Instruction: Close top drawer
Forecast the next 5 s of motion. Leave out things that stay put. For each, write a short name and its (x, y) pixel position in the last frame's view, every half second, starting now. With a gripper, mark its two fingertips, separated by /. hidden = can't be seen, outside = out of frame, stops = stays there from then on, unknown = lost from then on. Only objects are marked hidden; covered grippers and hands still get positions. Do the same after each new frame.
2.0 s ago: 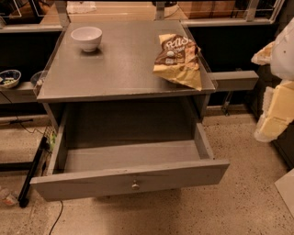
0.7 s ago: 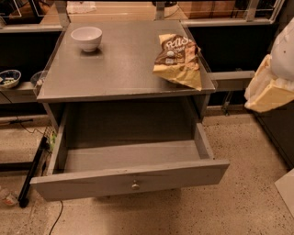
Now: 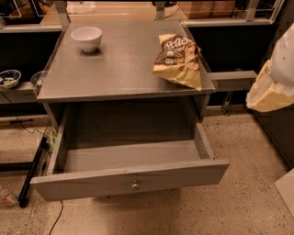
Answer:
robot gripper: (248, 99)/(249, 105) (246, 123)/(246, 129) (241, 145)/(242, 151) (241, 151)/(242, 156) (243, 168)/(244, 174) (240, 192)/(242, 198) (233, 202)/(235, 209) (220, 193)/(222, 198) (206, 183)/(208, 188) (197, 176)/(198, 180) (194, 174)/(195, 178)

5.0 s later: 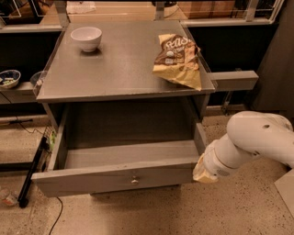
grey wooden drawer: (130, 145) (130, 145) (130, 144) (129, 134) (129, 134) (129, 134) (129, 134) (129, 133) (129, 132) (129, 130) (128, 127)
robot gripper: (194, 174)/(195, 178) (194, 172)/(195, 182) (195, 168)/(198, 197) (198, 148)/(201, 203) (197, 152)/(199, 200) (194, 164)/(196, 187) (194, 171)/(195, 176) (183, 159)/(184, 164) (177, 154)/(178, 159) (178, 151)/(178, 161) (179, 142)/(180, 170)

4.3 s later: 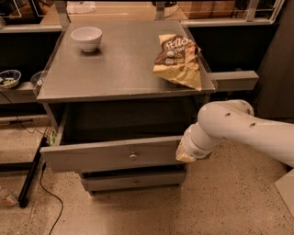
grey wooden drawer: (129, 131) (128, 128) (128, 125) (128, 123) (128, 123) (128, 123) (128, 123) (128, 122) (128, 120) (128, 118) (128, 117)
robot gripper: (177, 154)/(178, 158) (179, 145)/(180, 167) (181, 137)/(182, 176) (181, 133)/(182, 180) (179, 140)/(179, 174) (177, 140)/(178, 163) (175, 141)/(176, 153) (174, 140)/(175, 144) (173, 136)/(174, 140) (172, 131)/(173, 135) (172, 129)/(172, 136)

